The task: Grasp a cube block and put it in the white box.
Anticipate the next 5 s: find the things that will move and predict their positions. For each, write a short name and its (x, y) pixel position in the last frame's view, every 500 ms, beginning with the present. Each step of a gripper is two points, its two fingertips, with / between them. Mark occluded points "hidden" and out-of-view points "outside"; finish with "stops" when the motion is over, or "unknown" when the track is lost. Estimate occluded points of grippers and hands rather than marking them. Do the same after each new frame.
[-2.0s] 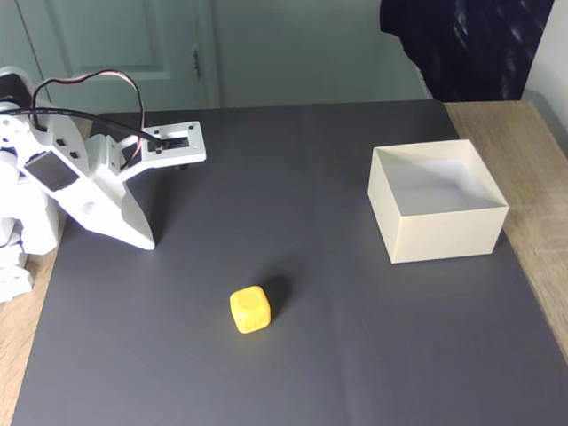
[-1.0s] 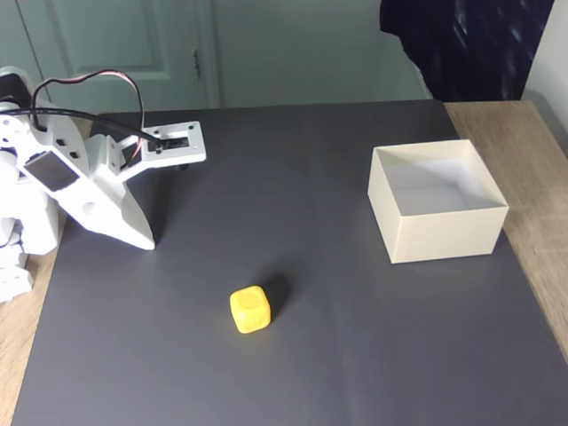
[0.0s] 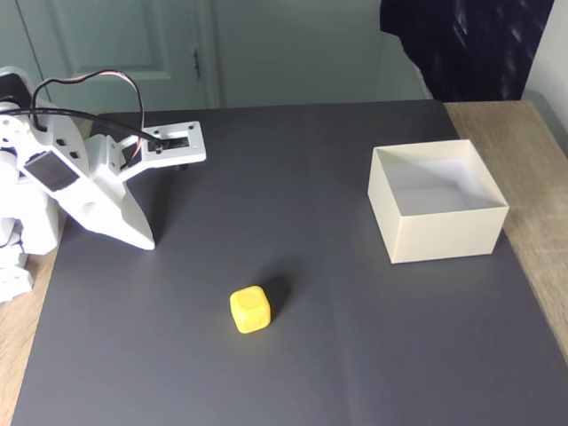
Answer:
gripper: (159, 242)/(159, 242) (159, 242)/(159, 242) (159, 242)/(159, 242) (158, 242)/(158, 241) (162, 242)/(162, 242) (177, 224)/(177, 224) (215, 213)/(218, 210) (238, 238)/(264, 217) (237, 278)/(278, 252) (236, 307)/(276, 285) (242, 336)/(292, 311)

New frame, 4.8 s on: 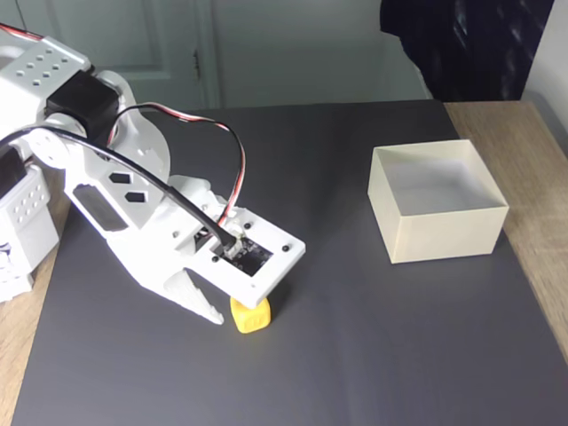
yellow cube block: (250, 309) (250, 309) (250, 308) (251, 303) (254, 290) (277, 243) (345, 179) (414, 115) (427, 134) (439, 153) (443, 173)
gripper: (235, 329)/(289, 303) (248, 345)/(293, 324) (260, 339)/(297, 320) (263, 335)/(289, 321) (265, 320)/(283, 310) (290, 249)/(305, 236) (356, 144)/(367, 125) (443, 120)/(454, 101) (476, 150)/(486, 132) (471, 162)/(481, 145) (471, 167)/(483, 148)

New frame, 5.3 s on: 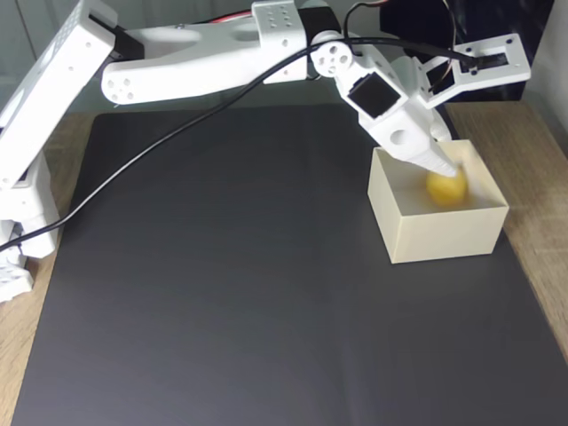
gripper: (478, 167)/(497, 136) (481, 169)/(505, 128) (458, 160)/(461, 154) (421, 56)/(422, 55) outside (239, 61)/(243, 51) (226, 134)/(230, 124) (214, 190)/(218, 183) (205, 211)/(209, 203) (193, 234)/(195, 231) (168, 249)/(169, 249)

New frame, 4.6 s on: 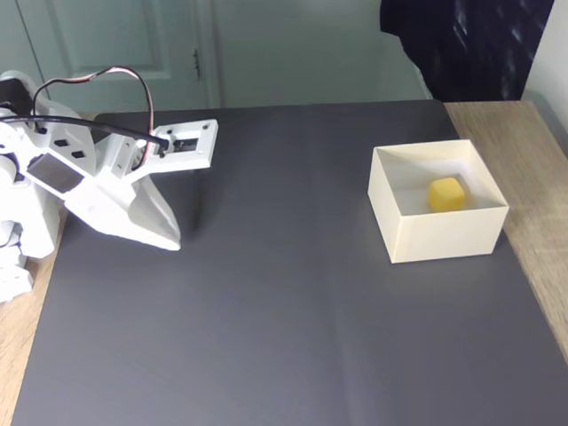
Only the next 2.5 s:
gripper: (188, 238)/(189, 236) (163, 252)/(163, 252) (160, 251)/(161, 251) (159, 246)/(160, 246) stops

